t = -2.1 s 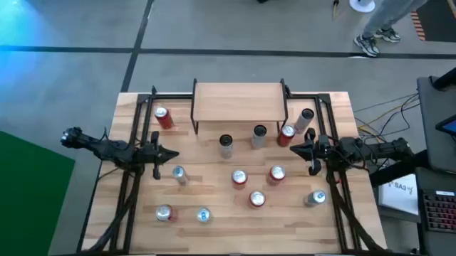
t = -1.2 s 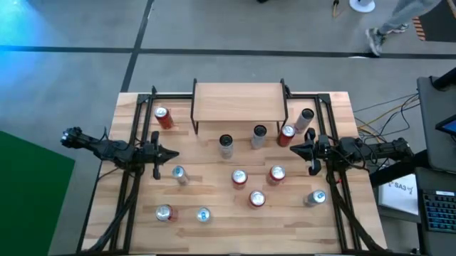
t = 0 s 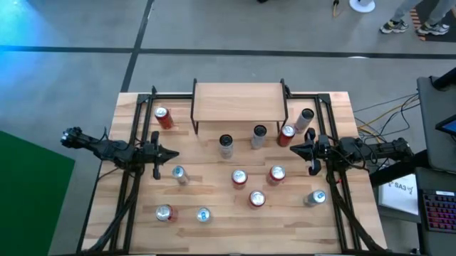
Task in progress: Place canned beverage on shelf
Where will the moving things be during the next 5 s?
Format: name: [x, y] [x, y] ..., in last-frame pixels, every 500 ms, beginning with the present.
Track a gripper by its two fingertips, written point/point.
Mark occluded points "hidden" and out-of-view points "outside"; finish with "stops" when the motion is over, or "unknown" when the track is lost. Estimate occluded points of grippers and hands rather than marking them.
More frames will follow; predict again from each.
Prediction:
robot's left gripper: [179, 154]/[179, 154] [174, 145]/[174, 145] [163, 138]/[163, 138] [190, 139]/[190, 139] [211, 160]/[211, 160] [217, 156]/[217, 156] [208, 154]/[208, 154] [194, 154]/[194, 154] [183, 171]/[183, 171] [174, 170]/[174, 172] [176, 164]/[178, 175]
robot's right gripper: [287, 150]/[287, 150] [288, 148]/[288, 148] [292, 137]/[292, 137] [300, 124]/[301, 124] stops

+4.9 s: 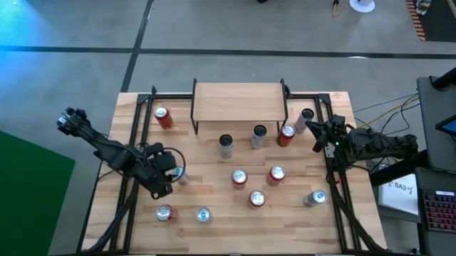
robot's left gripper: [175, 166]/[177, 174] [176, 161]/[179, 174] [177, 160]/[181, 172] [172, 157]/[178, 170] [171, 155]/[178, 171] [172, 156]/[178, 172] [174, 165]/[179, 180] [175, 163]/[180, 180] [176, 163]/[181, 179] [178, 165]/[184, 180] [180, 163]/[185, 177]

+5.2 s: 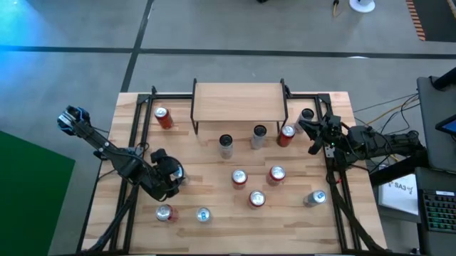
slim silver and blue can: [180, 175] [182, 173] [189, 129] [200, 104] [209, 99] [211, 96] [210, 100] [208, 98] [207, 100] [205, 102] [204, 103]
robot's left gripper: [180, 164]/[184, 177] [183, 164]/[186, 174] [187, 119]/[192, 131] [196, 91]/[201, 102] [209, 89]/[213, 99] [212, 83]/[216, 92] [211, 89]/[214, 98] [208, 88]/[212, 97] [205, 92]/[209, 101] stops

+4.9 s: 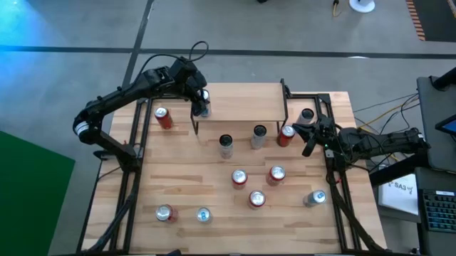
robot's left gripper: [204, 92]/[208, 102] [203, 92]/[208, 103] [203, 93]/[208, 103] [203, 93]/[208, 103] [202, 93]/[206, 103] [198, 90]/[203, 100] [192, 87]/[198, 97] [196, 104]/[201, 115] [195, 125]/[199, 137] [200, 145]/[202, 157] [200, 156]/[202, 168]
robot's right gripper: [287, 128]/[287, 128] [287, 128]/[287, 128] [287, 128]/[287, 128] [287, 128]/[287, 128] [287, 128]/[287, 128] [287, 128]/[287, 128] [287, 128]/[287, 128] [285, 127]/[285, 127] [276, 129]/[276, 129] [267, 137]/[267, 137] [265, 150]/[265, 150]

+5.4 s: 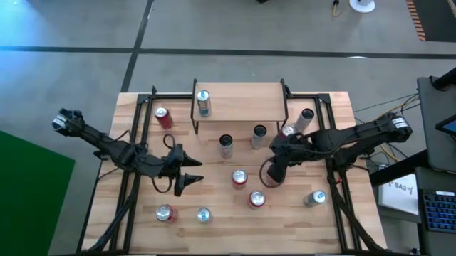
robot's left gripper: [202, 165]/[204, 177] [202, 171]/[202, 184] [199, 176]/[200, 188] [196, 179]/[197, 191] [196, 174]/[198, 186] [196, 172]/[198, 185] [196, 172]/[198, 185] [196, 171]/[198, 183] [196, 158]/[199, 172] [195, 151]/[198, 166] [193, 146]/[198, 160]
robot's right gripper: [270, 162]/[270, 162] [273, 177]/[273, 177] [279, 191]/[279, 191] [293, 197]/[293, 197] [295, 183]/[295, 183] [285, 170]/[286, 170] [278, 173]/[278, 173] [277, 174]/[277, 174] [270, 172]/[270, 172] [267, 173]/[267, 173] [275, 178]/[275, 178]

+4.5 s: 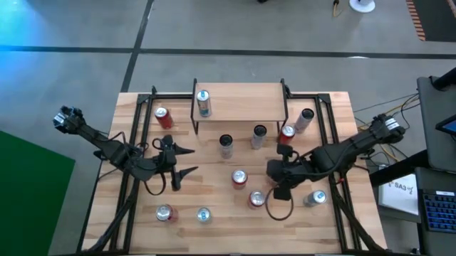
red soda can: [276, 175] [276, 175] [276, 175] [276, 175] [276, 175] [276, 175] [276, 174] [275, 171] [273, 167] [269, 161] [258, 150]
robot's right gripper: [267, 173]/[267, 173] [275, 178]/[275, 178] [274, 181]/[275, 172] [275, 184]/[279, 165] [274, 180]/[280, 163] [274, 182]/[279, 165] [271, 181]/[276, 167] [272, 181]/[275, 168] [273, 176]/[277, 163] [268, 163]/[272, 150] [256, 151]/[259, 137]

